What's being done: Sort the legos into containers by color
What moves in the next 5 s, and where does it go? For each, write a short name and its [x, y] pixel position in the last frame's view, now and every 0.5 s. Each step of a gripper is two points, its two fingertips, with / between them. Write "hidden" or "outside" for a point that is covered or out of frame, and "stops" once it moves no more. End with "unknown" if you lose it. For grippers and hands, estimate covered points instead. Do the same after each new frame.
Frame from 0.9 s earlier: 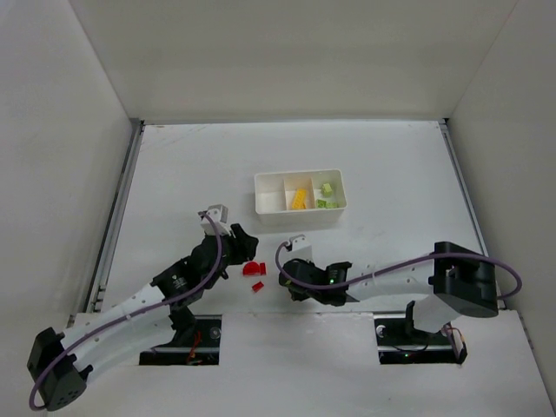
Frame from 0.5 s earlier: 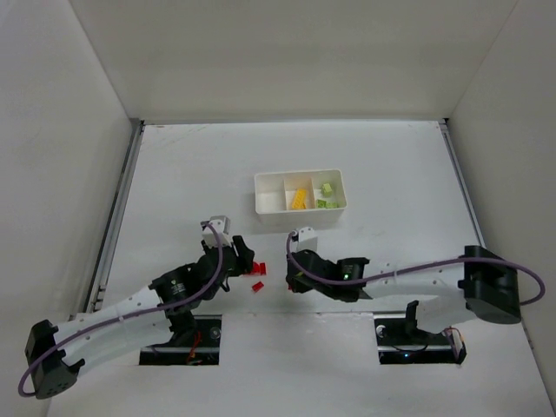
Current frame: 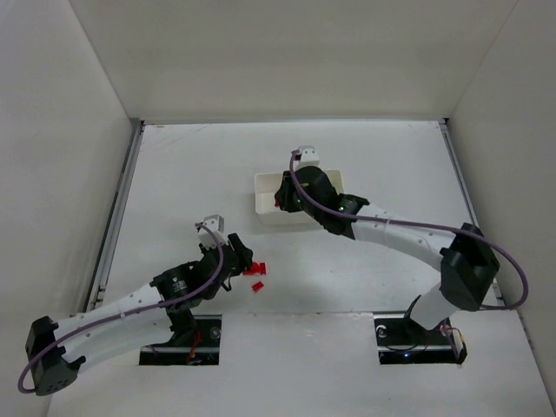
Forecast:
tiny red lego piece: [277, 204] [268, 210] hidden hidden hidden hidden hidden hidden hidden hidden hidden
red rounded lego arch: [251, 268] [251, 268] hidden hidden [258, 268] [255, 264] [252, 248] [266, 196] hidden [272, 201] [272, 201]
robot's left gripper: [235, 254]/[250, 251] [235, 267]/[250, 263] [241, 271]/[257, 268] [242, 270]/[258, 268] [249, 263]/[259, 261] [247, 259]/[252, 258] [240, 240]/[245, 238] [258, 185]/[264, 184] [259, 182]/[273, 180] [218, 194]/[233, 188] [207, 243]/[221, 237]
robot's right gripper: [278, 195]/[282, 194] [265, 191]/[277, 189] [276, 218]/[289, 215] [277, 240]/[289, 237] [275, 243]/[287, 240] [276, 244]/[288, 241] [282, 246]/[294, 242] [289, 257]/[301, 254] [285, 264]/[299, 260] [261, 269]/[276, 263] [270, 267]/[274, 265]

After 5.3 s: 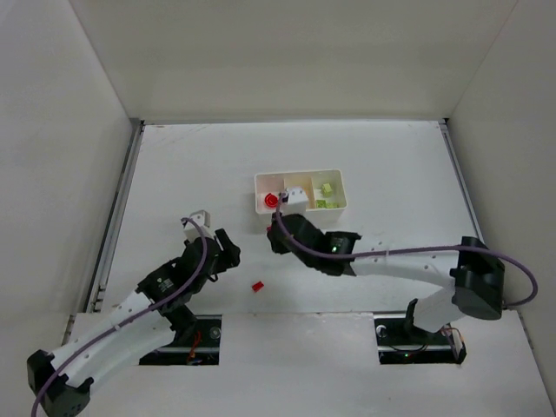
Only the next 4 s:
small red lego brick: [269, 230] [266, 208] stops
small red lego brick: [257, 286] [257, 286] hidden hidden hidden hidden hidden [282, 205] [282, 205]
robot's left gripper: [221, 253]/[238, 249] [240, 275]/[259, 277] [245, 284]/[263, 287] [256, 284]/[263, 285] [262, 244]/[268, 244] [270, 187]/[281, 185] [255, 184]/[281, 180] [198, 226]/[228, 211] [186, 247]/[213, 229]
robot's right gripper: [270, 232]/[274, 231] [265, 190]/[275, 189] [280, 187]/[295, 185] [294, 199]/[308, 197] [316, 206]/[330, 205] [329, 223]/[343, 223] [334, 226]/[341, 226] [349, 218]/[356, 219] [357, 217]/[380, 226]

